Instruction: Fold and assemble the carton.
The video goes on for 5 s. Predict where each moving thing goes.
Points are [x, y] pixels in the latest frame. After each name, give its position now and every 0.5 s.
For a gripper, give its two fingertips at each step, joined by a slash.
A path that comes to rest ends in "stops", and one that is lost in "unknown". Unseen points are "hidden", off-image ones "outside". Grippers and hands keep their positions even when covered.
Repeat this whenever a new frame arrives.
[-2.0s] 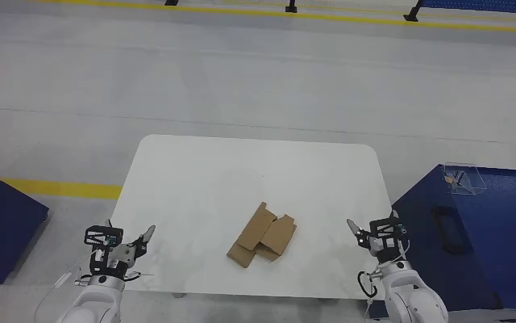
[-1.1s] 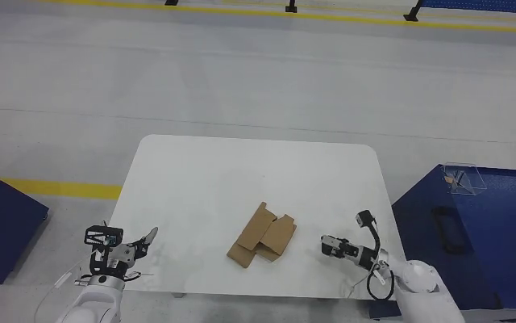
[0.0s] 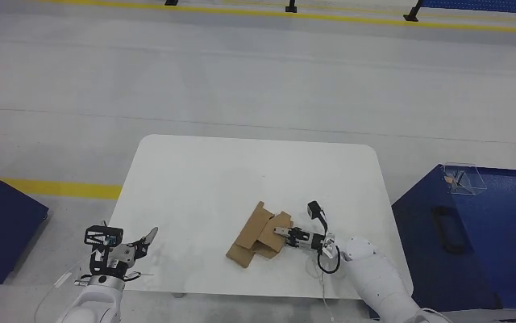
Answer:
brown cardboard carton: [260, 234] [256, 209] [266, 210] [273, 211] [277, 212] [293, 205] [305, 148] [291, 163] [274, 189] [286, 177] [327, 137]
right gripper: [274, 230]/[276, 234] [268, 209]/[270, 212] [285, 211]/[286, 213] [298, 213]/[299, 215] [302, 208]/[302, 210] [316, 183]/[313, 189] [308, 163]/[305, 167] [304, 180]/[302, 182] [301, 200]/[302, 203] [312, 192]/[313, 193] [347, 169]/[351, 163]

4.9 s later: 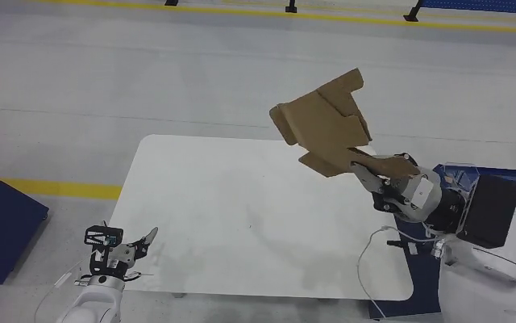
brown cardboard carton: [332, 130] [305, 163] [278, 195] [267, 219] [260, 240] [269, 230] [300, 197] [311, 189] [298, 202] [261, 228] [269, 211]
right gripper: [352, 164]/[356, 157] [330, 189]/[331, 184] [309, 213]/[306, 211] [296, 231]/[297, 230] [288, 245]/[290, 246] [302, 231]/[303, 232] [316, 207]/[315, 210] [326, 196]/[322, 200] [335, 191]/[331, 198] [284, 225]/[285, 227] [291, 206]/[293, 208]

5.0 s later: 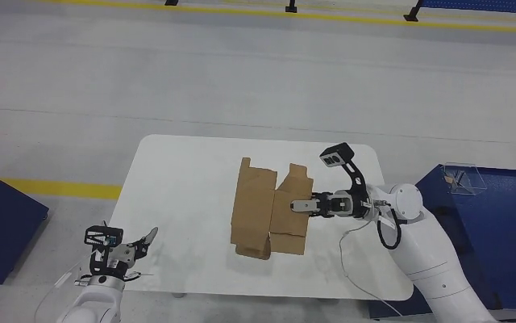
brown cardboard carton: [269, 211] [266, 228] [251, 251] [244, 260] [241, 254] [234, 210] [244, 211] [244, 215] [258, 246] [261, 266] [256, 275]
left gripper: [104, 220]/[157, 227] [181, 230]/[181, 248] [210, 241]/[213, 259] [223, 254]/[221, 265] [222, 251]/[222, 254] [213, 215]/[217, 219] [225, 217]/[228, 220] [210, 212]/[224, 226] [178, 190]/[214, 211] [196, 191]/[232, 233] [218, 191]/[245, 237]
right gripper: [291, 206]/[293, 208] [282, 223]/[283, 224] [266, 244]/[268, 247] [259, 252]/[260, 254] [262, 249]/[261, 247] [276, 238]/[267, 216] [263, 244]/[260, 226] [256, 235]/[258, 231] [268, 248]/[270, 248] [271, 267]/[272, 268] [270, 276]/[272, 277]

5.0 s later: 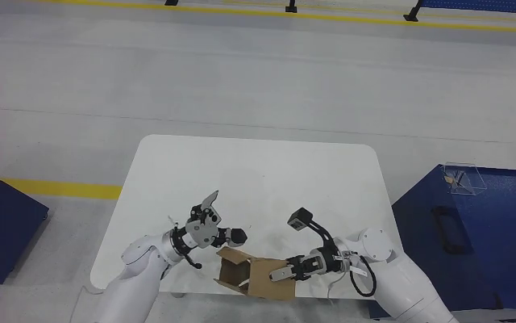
brown cardboard carton: [256, 275] [254, 282] [261, 277] [268, 271] [271, 274] [269, 278] [267, 281] [263, 281] [255, 281] [246, 263] [246, 254]
left gripper: [218, 191]/[245, 237] [231, 215]/[246, 262] [228, 228]/[234, 265] [226, 242]/[222, 267] [226, 252]/[218, 268] [234, 266]/[230, 274] [244, 275]/[242, 278] [252, 276]/[250, 279] [250, 274]/[248, 279] [245, 257]/[244, 262] [247, 241]/[244, 262]
right gripper: [270, 276]/[272, 277] [268, 269]/[270, 270] [274, 269]/[276, 270] [280, 269]/[281, 270] [283, 271]/[284, 272] [282, 277]/[284, 278] [279, 281]/[281, 282] [275, 283]/[277, 284] [273, 281]/[273, 278] [287, 266]/[275, 264] [306, 250]/[283, 251]

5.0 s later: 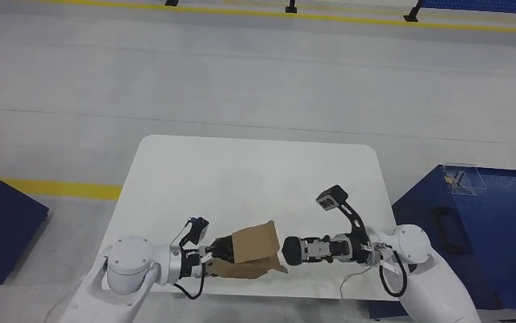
brown cardboard carton: [246, 254] [243, 233] [244, 230] [244, 227] [244, 222] [248, 228] [251, 241] [255, 250] [254, 238] [254, 237] [253, 234]
left gripper: [247, 241]/[244, 262] [244, 224]/[246, 252] [247, 221]/[248, 248] [249, 219]/[251, 245] [250, 214]/[254, 240] [253, 221]/[256, 246] [252, 235]/[254, 260] [254, 244]/[254, 265] [258, 230]/[260, 253] [258, 227]/[261, 251] [255, 223]/[260, 246]
right gripper: [306, 250]/[283, 251] [297, 230]/[292, 233] [279, 235]/[277, 238] [268, 238]/[269, 242] [266, 246]/[269, 249] [273, 240]/[276, 242] [275, 234]/[276, 236] [273, 230]/[276, 233] [284, 225]/[287, 223] [276, 230]/[279, 226] [270, 230]/[275, 226]

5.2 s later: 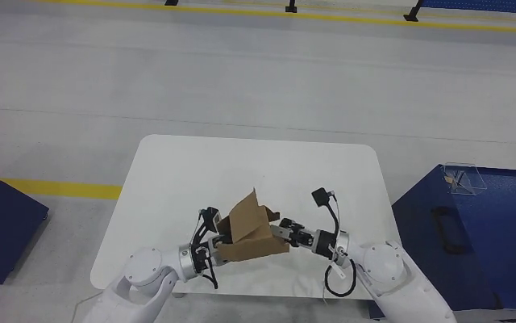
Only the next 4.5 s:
brown cardboard carton: [252, 231] [247, 223] [243, 218] [245, 222] [245, 222] [243, 221] [241, 221] [236, 216] [235, 215] [243, 218]
left gripper: [253, 220]/[259, 243] [245, 211]/[253, 233] [240, 206]/[248, 227] [244, 212]/[252, 233] [244, 212]/[252, 233] [243, 211]/[251, 232] [242, 210]/[250, 231] [238, 207]/[246, 228] [237, 205]/[245, 226] [244, 208]/[251, 229]
right gripper: [270, 229]/[276, 224] [278, 220]/[289, 216] [275, 225]/[288, 220] [268, 227]/[281, 218] [269, 219]/[289, 211] [265, 213]/[290, 204] [260, 209]/[290, 197] [253, 208]/[285, 194] [252, 207]/[282, 193] [282, 206]/[307, 209]

